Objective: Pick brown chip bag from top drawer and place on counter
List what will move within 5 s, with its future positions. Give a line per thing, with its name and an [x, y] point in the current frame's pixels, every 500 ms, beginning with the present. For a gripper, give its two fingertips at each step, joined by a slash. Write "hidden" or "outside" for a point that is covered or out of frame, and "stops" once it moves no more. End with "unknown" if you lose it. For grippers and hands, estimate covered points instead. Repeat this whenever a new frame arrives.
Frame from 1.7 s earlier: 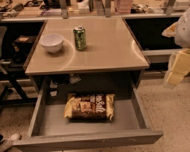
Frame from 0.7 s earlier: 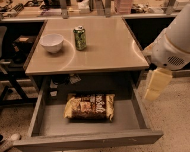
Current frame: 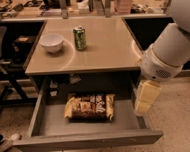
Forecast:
robot gripper: [138, 114]/[136, 64] [128, 118]/[126, 68] [117, 120]/[115, 74] [107, 121]/[107, 79] [103, 122]/[104, 82] [100, 122]/[102, 85] [95, 122]/[100, 88] [93, 121]/[99, 89] [92, 121]/[98, 91] [92, 122]/[98, 93] [92, 122]/[98, 95]

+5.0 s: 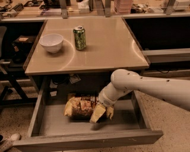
brown chip bag: [89, 106] [89, 106] [89, 107] [89, 108] [88, 108] [92, 105] [95, 101] [99, 99] [107, 96] [115, 91] [119, 83]
robot gripper: [92, 122]/[98, 95] [92, 121]/[98, 96] [93, 117]/[98, 99] [94, 114]/[97, 105] [94, 114]/[96, 106] [97, 110]/[99, 103] [100, 107]/[103, 100] [104, 104]/[107, 98] [112, 102]/[115, 96] [121, 97]/[123, 90] [125, 89]/[127, 82]

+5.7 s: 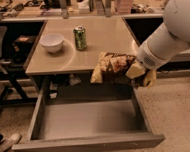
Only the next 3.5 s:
brown chip bag: [123, 69] [124, 62] [124, 56] [123, 51] [121, 48] [116, 47] [114, 47] [114, 47]
robot gripper: [128, 76]/[130, 69] [128, 67]/[130, 61] [127, 60]/[129, 55] [126, 55]/[128, 50] [123, 52]/[125, 46] [119, 51]/[121, 46] [118, 51]/[120, 46] [117, 51]/[119, 46]

